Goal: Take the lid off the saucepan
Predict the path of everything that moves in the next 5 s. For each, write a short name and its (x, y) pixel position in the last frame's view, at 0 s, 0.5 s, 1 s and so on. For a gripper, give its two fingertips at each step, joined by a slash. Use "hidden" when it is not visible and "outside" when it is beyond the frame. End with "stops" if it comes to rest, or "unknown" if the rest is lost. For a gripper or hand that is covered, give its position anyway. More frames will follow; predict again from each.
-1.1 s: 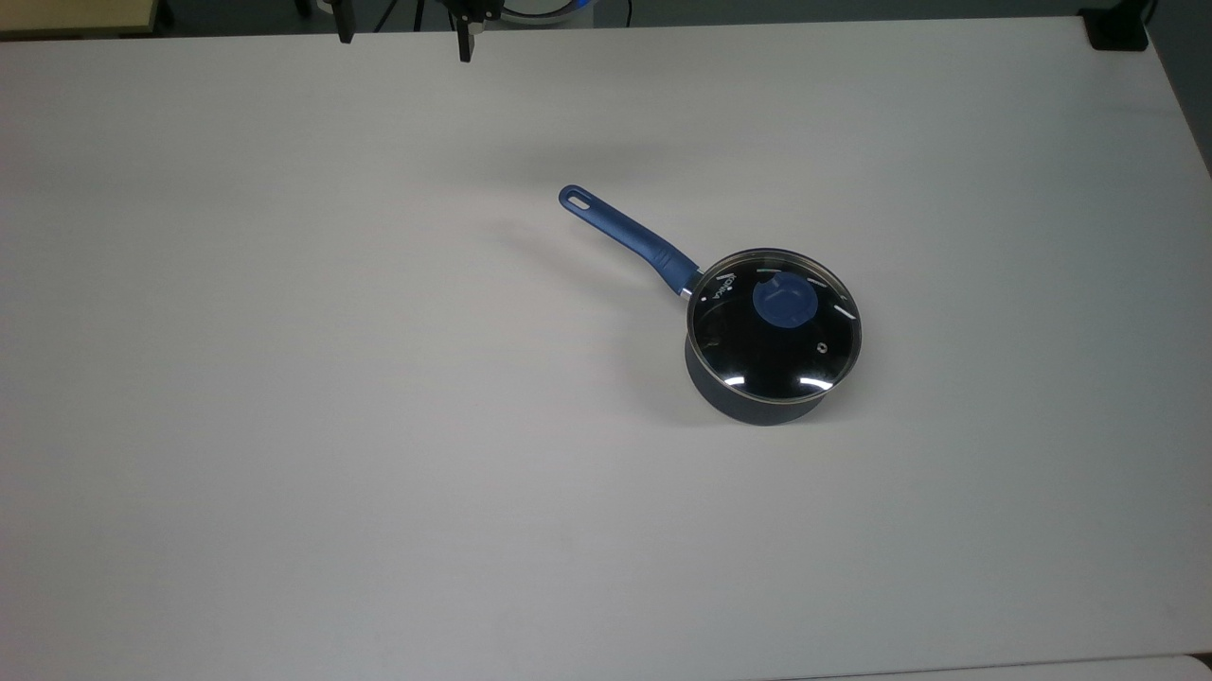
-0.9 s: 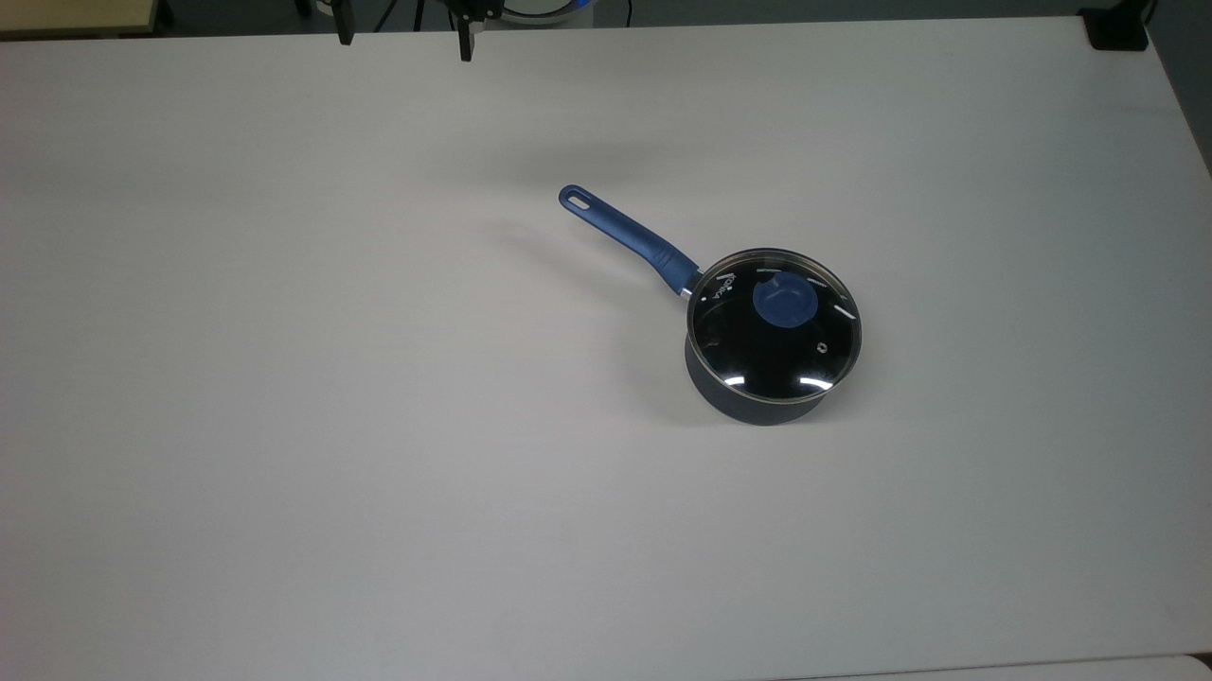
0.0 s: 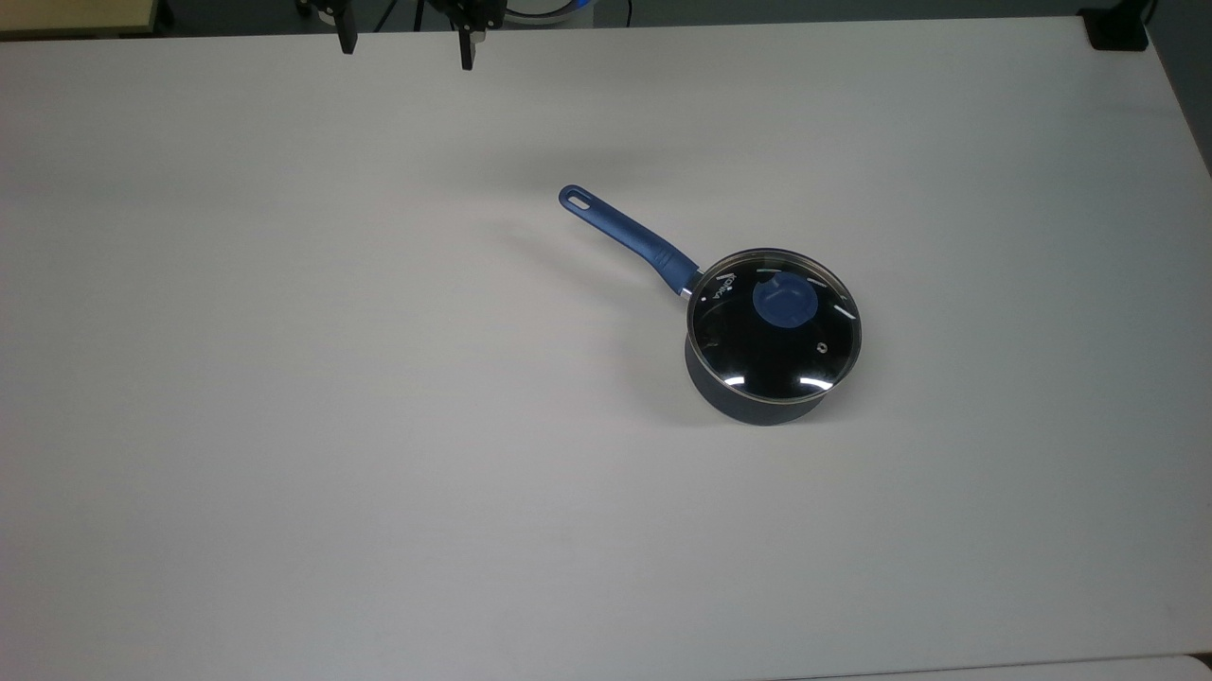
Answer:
glass lid with blue knob: (775, 323) (775, 323) (775, 323) (775, 324) (788, 333) (792, 334) (791, 336) (784, 331) (774, 316) (760, 299) (712, 262)
gripper: (353, 48)/(460, 63) (417, 94)/(522, 101) (648, 189)/(745, 212) (750, 271)/(834, 312) (764, 298)/(845, 341) (764, 307)/(835, 344) (794, 328)/(809, 336) (795, 331)/(804, 336) (796, 324)/(796, 324) (783, 313)/(783, 313) (746, 274)/(746, 274)

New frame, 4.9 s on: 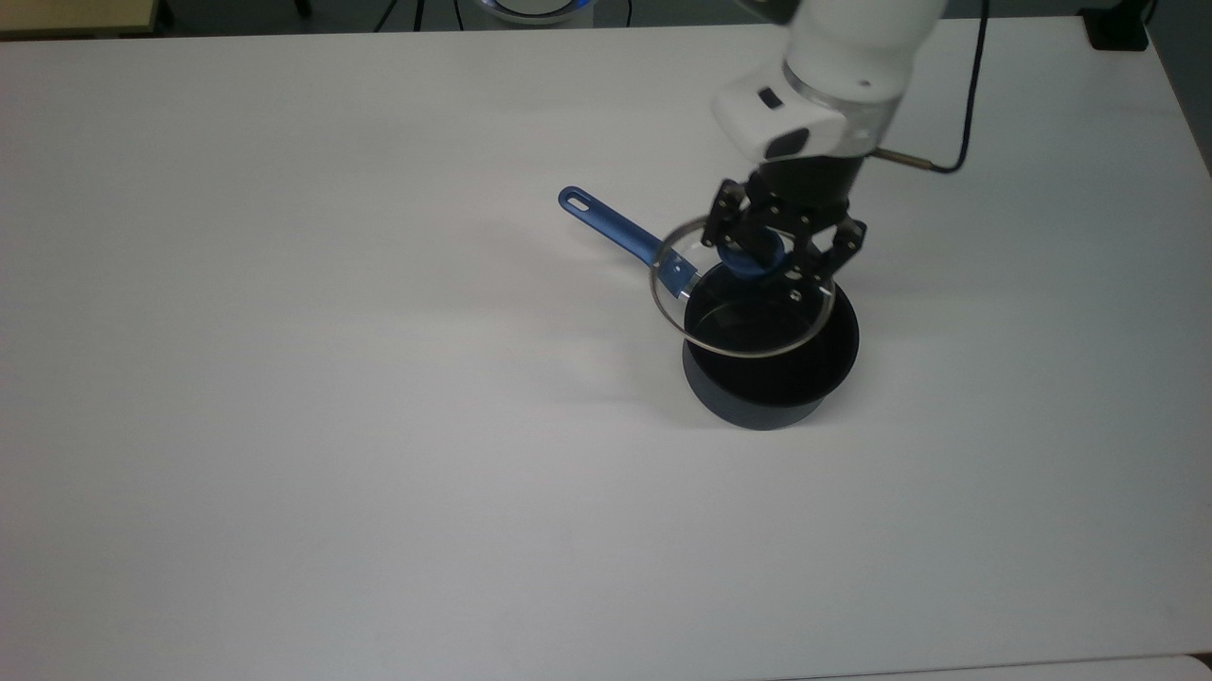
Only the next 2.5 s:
glass lid with blue knob: (744, 280) (631, 216) (487, 185) (414, 215) (428, 238) (395, 242)
gripper: (766, 290)/(766, 290) (656, 223)/(656, 223) (466, 155)/(466, 155) (429, 213)/(429, 213) (439, 237)/(450, 239) (368, 189)/(445, 216)

